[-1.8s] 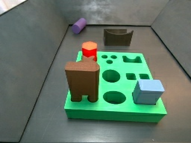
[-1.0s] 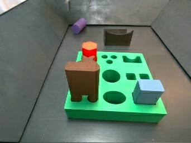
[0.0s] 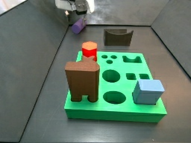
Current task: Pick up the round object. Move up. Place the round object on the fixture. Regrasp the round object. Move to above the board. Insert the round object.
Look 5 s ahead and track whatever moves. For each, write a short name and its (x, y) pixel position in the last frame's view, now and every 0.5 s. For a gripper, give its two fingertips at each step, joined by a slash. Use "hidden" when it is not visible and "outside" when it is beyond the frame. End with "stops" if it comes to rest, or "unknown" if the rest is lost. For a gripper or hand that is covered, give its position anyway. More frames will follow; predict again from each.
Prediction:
purple cylinder: (79, 26) (79, 26) (80, 26) (80, 26) (81, 23) (81, 16) (80, 7) hidden (84, 8) (93, 16) (103, 17)
gripper: (84, 25)/(70, 22) (87, 29)/(74, 26) (83, 30)/(77, 29) (82, 30)/(76, 29) (83, 28)/(77, 27) (83, 20)/(76, 19) (83, 10)/(76, 10) outside (87, 10)/(79, 10) (98, 21)/(89, 21) (109, 25)/(100, 25)

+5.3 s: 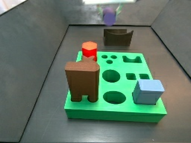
purple cylinder: (109, 17) (119, 5) (120, 3) (119, 8) (118, 19) (118, 27) (118, 29) stops
gripper: (115, 20)/(106, 20) (126, 5)/(117, 5) (126, 4)/(117, 4) (127, 4)/(117, 5) (124, 19)/(116, 19) (123, 32)/(116, 31) (124, 32)/(116, 31) (131, 25)/(112, 25) (134, 10)/(114, 10) (137, 1)/outside (137, 2)/outside

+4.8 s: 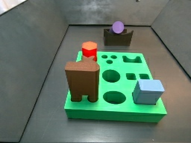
purple cylinder: (117, 29) (117, 29) (117, 29) (117, 29) (117, 29) (117, 29) (117, 29) (117, 29) (117, 29) (118, 26) (120, 17)
gripper: (137, 1)/outside (136, 2)/outside (135, 1)/outside outside outside outside (128, 14)/(109, 13) (126, 27)/(109, 27) (126, 32)/(109, 32) (121, 32)/(114, 32) (125, 19)/(117, 18)

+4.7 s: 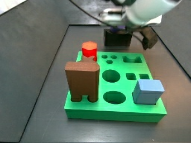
purple cylinder: (118, 25) (121, 11) (123, 3) hidden hidden hidden hidden hidden hidden (104, 2) (118, 11)
gripper: (123, 27)/(115, 27) (126, 14)/(118, 13) outside outside outside outside outside outside outside outside outside

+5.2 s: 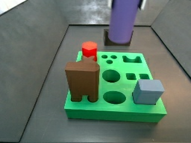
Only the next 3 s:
purple cylinder: (124, 16) (124, 25) (124, 36) (120, 49) (119, 58) (119, 67) (119, 73)
green board with holes: (114, 87) (114, 87) (114, 87) (114, 87) (116, 88) (118, 90) (119, 90)
brown two-legged block: (83, 81) (83, 81) (83, 81) (83, 81) (85, 83) (87, 84) (88, 85)
blue rectangular block: (148, 92) (148, 92) (148, 92) (148, 92) (150, 94) (153, 95) (154, 96)
red hexagonal peg: (90, 52) (90, 52) (90, 52) (90, 52) (91, 53) (92, 54) (93, 54)
brown star peg: (87, 67) (87, 67) (87, 67) (87, 67) (89, 68) (90, 69) (91, 70)
gripper: (136, 9)/(116, 8) (139, 25)/(121, 25) (133, 33)/(116, 33) (128, 49)/(113, 48) (122, 61)/(107, 59) (123, 65)/(108, 64) (125, 79)/(112, 77)

